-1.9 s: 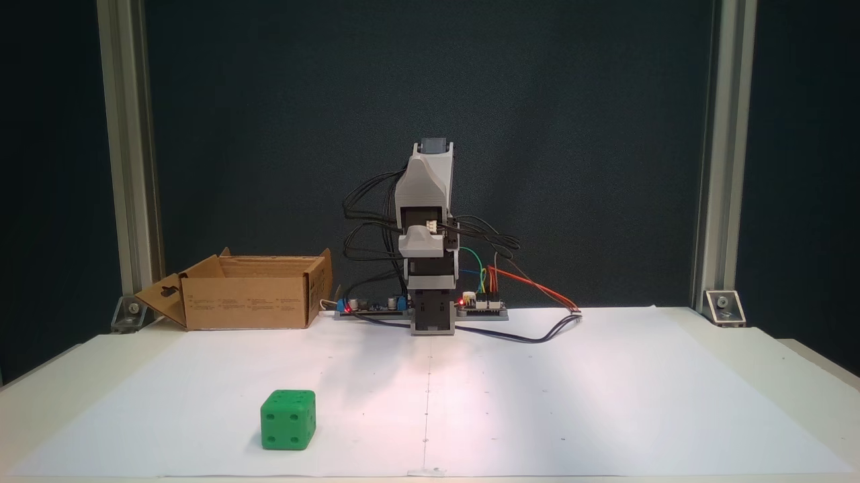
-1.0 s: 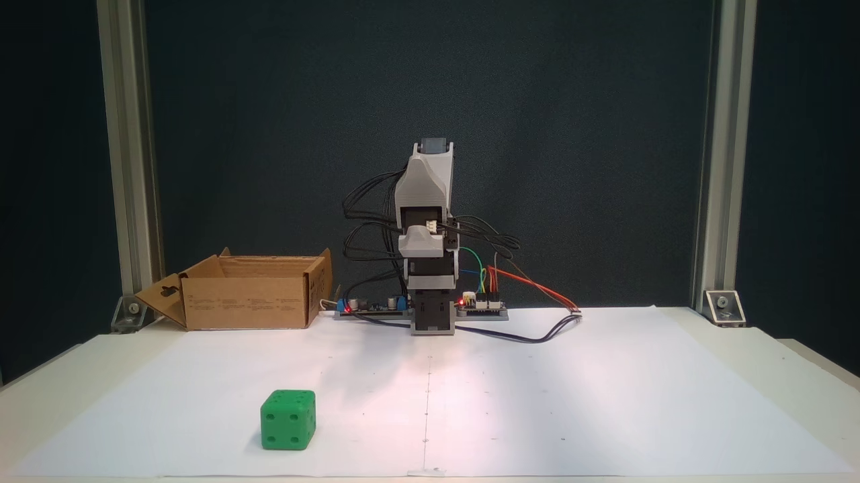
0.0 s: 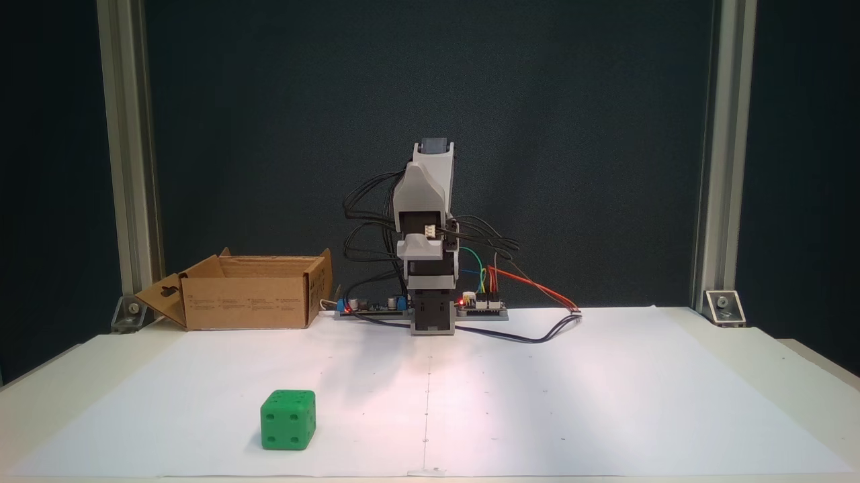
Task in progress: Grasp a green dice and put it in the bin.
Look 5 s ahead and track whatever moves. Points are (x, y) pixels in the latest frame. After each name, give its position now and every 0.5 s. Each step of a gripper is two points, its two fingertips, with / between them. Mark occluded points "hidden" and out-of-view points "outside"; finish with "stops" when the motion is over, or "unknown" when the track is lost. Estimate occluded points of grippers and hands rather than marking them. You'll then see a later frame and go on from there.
gripper: (428, 148)/(426, 197) (428, 155)/(426, 205) (395, 205)/(397, 263) (344, 171)/(357, 225) (277, 245)/(316, 264) (252, 206)/(288, 237) (241, 277)/(266, 293) (258, 346)/(276, 345) (273, 351)/(287, 348) (264, 382)/(286, 371) (247, 415)/(276, 402)

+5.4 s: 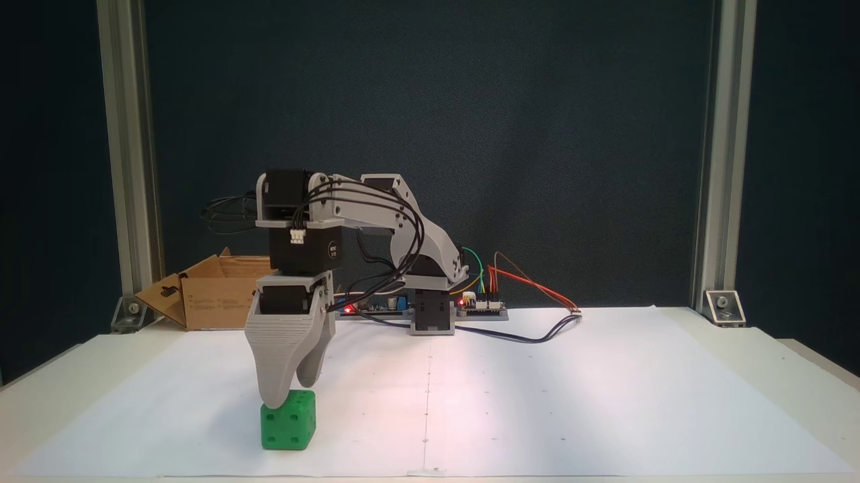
green dice: (288, 420) (288, 420) (288, 420) (290, 396) (293, 366) (291, 307) (269, 172) (266, 199) hidden hidden hidden
gripper: (245, 421)/(274, 408) (240, 443)/(270, 427) (244, 468)/(272, 448) (242, 467)/(269, 448) (240, 462)/(256, 453) (241, 341)/(258, 345) (203, 142)/(223, 160) (227, 220)/(246, 226) (216, 273)/(235, 278) (203, 263)/(239, 274) (160, 154)/(196, 190)

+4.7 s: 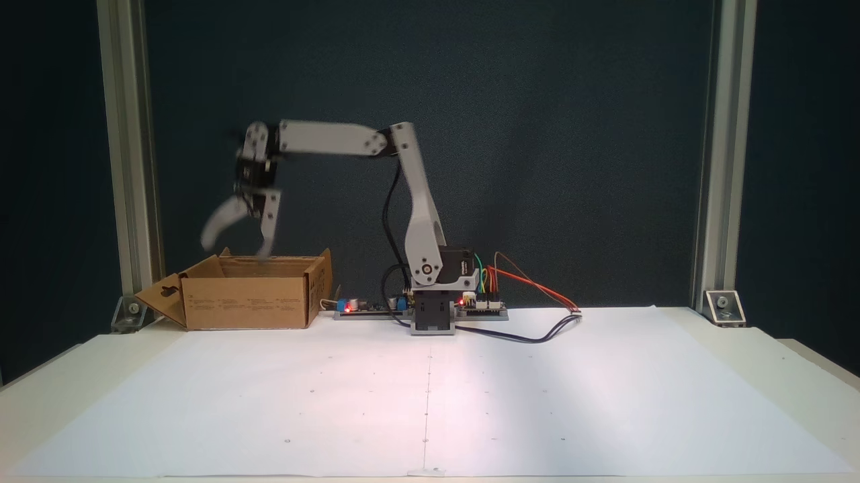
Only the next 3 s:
gripper: (186, 242)/(222, 257) (197, 111)/(230, 160) (396, 186)/(402, 234) (411, 242)/(413, 291) (416, 224)/(414, 280) (422, 184)/(418, 238) (424, 157)/(419, 207)

